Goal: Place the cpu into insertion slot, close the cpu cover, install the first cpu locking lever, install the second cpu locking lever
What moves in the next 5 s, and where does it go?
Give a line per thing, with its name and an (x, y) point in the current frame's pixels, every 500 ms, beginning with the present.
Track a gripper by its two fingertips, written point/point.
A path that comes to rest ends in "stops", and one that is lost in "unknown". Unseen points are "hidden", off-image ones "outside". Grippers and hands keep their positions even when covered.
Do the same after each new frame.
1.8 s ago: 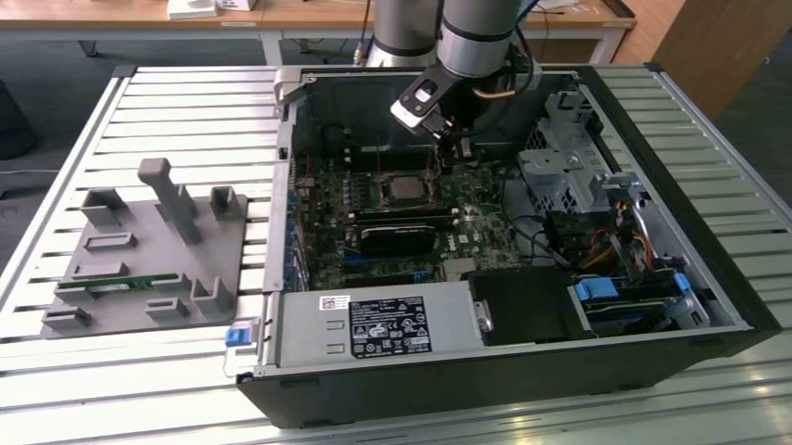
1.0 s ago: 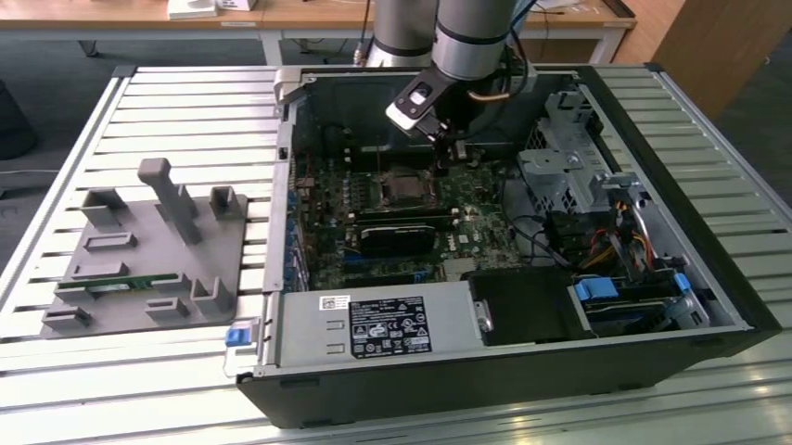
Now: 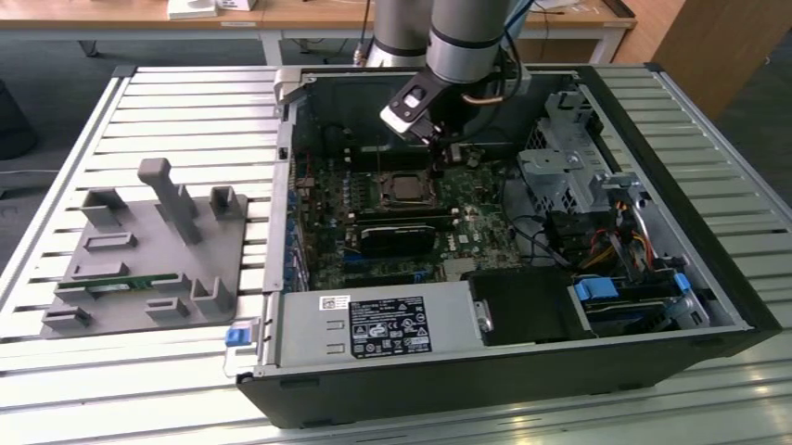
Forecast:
metal cpu locking lever: (429, 177) (428, 177) (425, 179) (421, 181) (418, 184) (415, 187) (412, 191) (410, 194) (409, 198) stops
gripper: (434, 184)/(434, 184) (432, 185)/(432, 185) (427, 186)/(427, 186) (422, 187)/(421, 187) (415, 188)/(415, 188) (409, 189)/(409, 189) (404, 191)/(404, 190) (399, 192)/(399, 192) stops

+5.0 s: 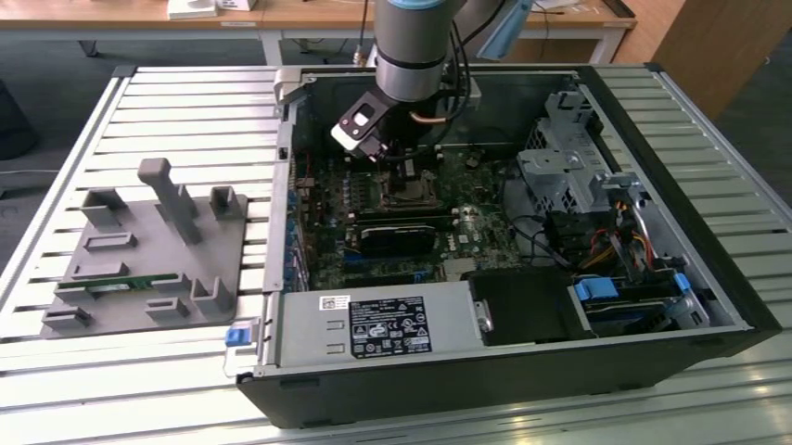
gripper: (396, 197)/(396, 197) (396, 196)/(396, 195) (396, 194)/(396, 194) (401, 194)/(400, 194) (405, 194)/(405, 193) (411, 193)/(410, 193) (413, 193)/(413, 193) (413, 193)/(413, 192) (414, 189)/(414, 189) (415, 184)/(415, 184) (415, 181)/(415, 181)

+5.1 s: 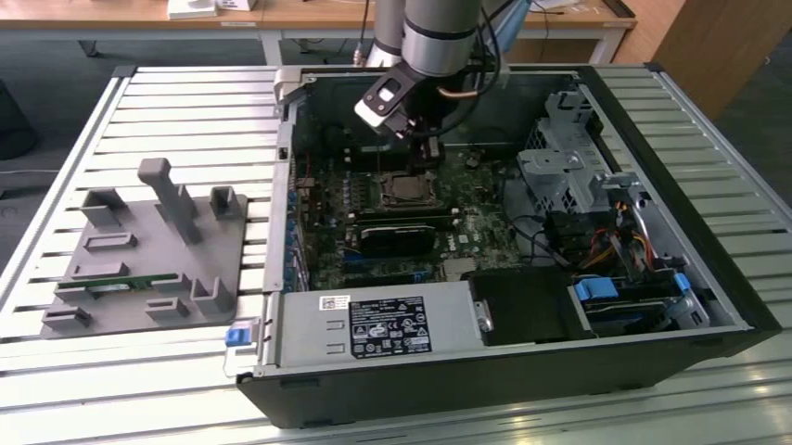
gripper: (415, 181)/(415, 180) (416, 178)/(416, 178) (416, 175)/(416, 175) (416, 171)/(416, 171) (417, 168)/(417, 168) (417, 166)/(417, 165) (418, 162)/(418, 161) (419, 154)/(419, 154) stops

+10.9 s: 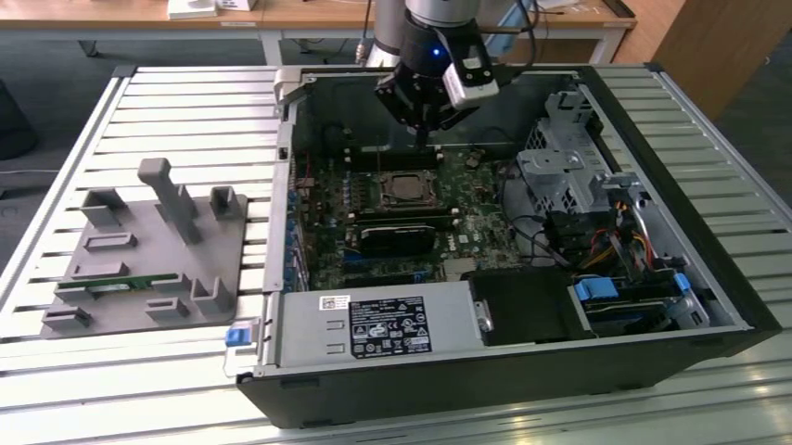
gripper: (419, 156)/(419, 156) (419, 156)/(419, 156) (419, 157)/(418, 157) (418, 159)/(418, 159) (406, 161)/(405, 161) (394, 163)/(394, 163) (383, 165)/(383, 165) (377, 165)/(376, 165) (374, 164)/(373, 164) stops

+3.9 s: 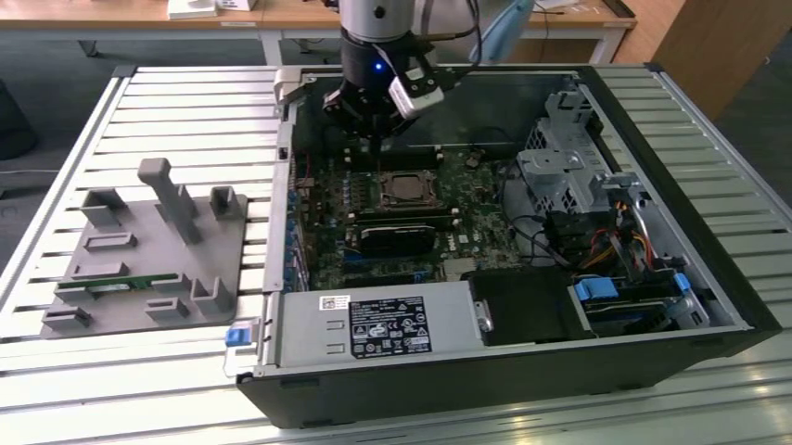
metal cpu locking lever: (379, 156) (379, 156) (379, 156) (379, 156) (384, 158) (390, 160) (395, 163) stops
gripper: (374, 164)/(374, 164) (372, 162)/(371, 162) (370, 160)/(370, 160) (370, 159)/(369, 159) (369, 156)/(369, 156) (372, 156)/(372, 156) (381, 156)/(381, 156) (391, 152)/(390, 152) (391, 154)/(390, 154) stops

